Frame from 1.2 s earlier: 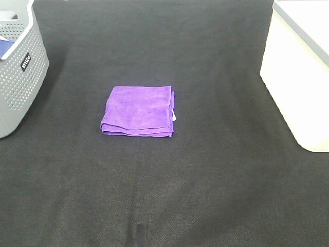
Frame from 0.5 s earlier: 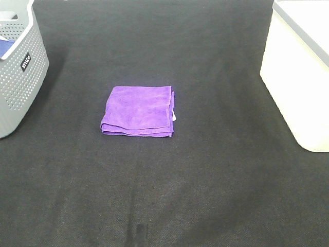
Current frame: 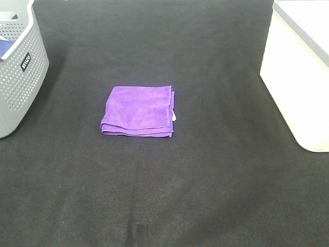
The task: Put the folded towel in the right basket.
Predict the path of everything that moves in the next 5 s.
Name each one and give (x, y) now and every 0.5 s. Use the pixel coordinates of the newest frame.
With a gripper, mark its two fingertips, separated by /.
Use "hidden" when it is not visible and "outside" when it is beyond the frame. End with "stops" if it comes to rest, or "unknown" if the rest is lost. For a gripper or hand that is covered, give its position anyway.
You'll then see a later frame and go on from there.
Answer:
black robot gripper: outside outside outside outside outside outside (291, 41)/(309, 55) (206, 62)/(235, 80) (164, 83)/(196, 100) (148, 90)/(179, 106) (139, 99)/(159, 106)

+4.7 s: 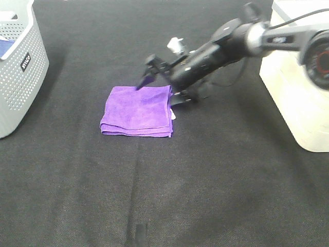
folded purple towel: (138, 111) (134, 112) (159, 58) (280, 4) (326, 28) hidden hidden hidden hidden hidden hidden
black robot gripper: (137, 89)/(169, 104) (140, 108)/(150, 108) (156, 36)/(162, 35) outside outside outside outside outside outside outside outside

